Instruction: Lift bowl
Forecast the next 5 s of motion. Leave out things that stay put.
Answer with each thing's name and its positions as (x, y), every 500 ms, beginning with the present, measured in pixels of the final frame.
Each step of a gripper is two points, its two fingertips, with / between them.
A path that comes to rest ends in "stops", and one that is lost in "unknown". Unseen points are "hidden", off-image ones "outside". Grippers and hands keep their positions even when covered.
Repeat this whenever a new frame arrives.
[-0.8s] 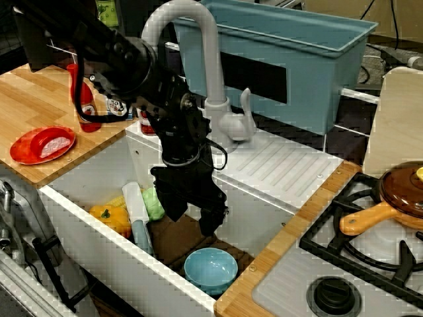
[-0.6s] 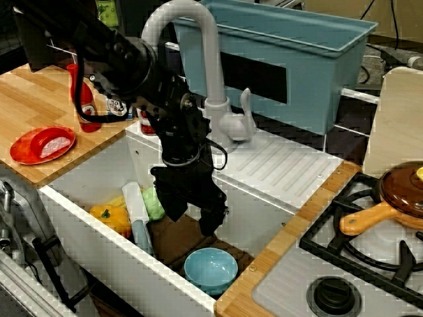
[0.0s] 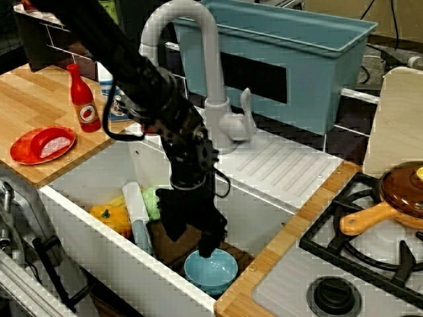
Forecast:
light blue bowl: (211, 271) (211, 271) (210, 271) (208, 272) (202, 270) (196, 268) (192, 269) (188, 263) (184, 252) (188, 240) (196, 223)
black robot gripper: (174, 240)/(205, 256) (170, 247)/(200, 264) (164, 258)/(192, 273) (165, 265)/(187, 276) (170, 265)/(182, 270) (168, 264)/(175, 267) (164, 266)/(171, 270) (158, 258)/(166, 262) (153, 247)/(162, 251) (155, 235)/(164, 239) (161, 217)/(170, 221)

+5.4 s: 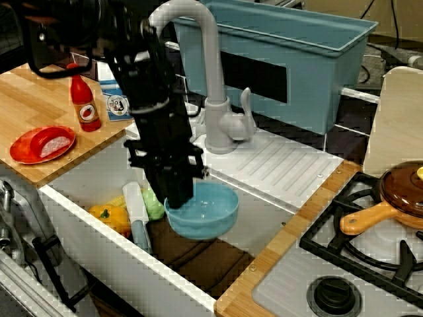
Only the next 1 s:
light blue bowl: (202, 210) (183, 188) (165, 165)
black robot gripper: (165, 203)/(175, 207) (145, 180)/(156, 185) (125, 157)/(137, 163)

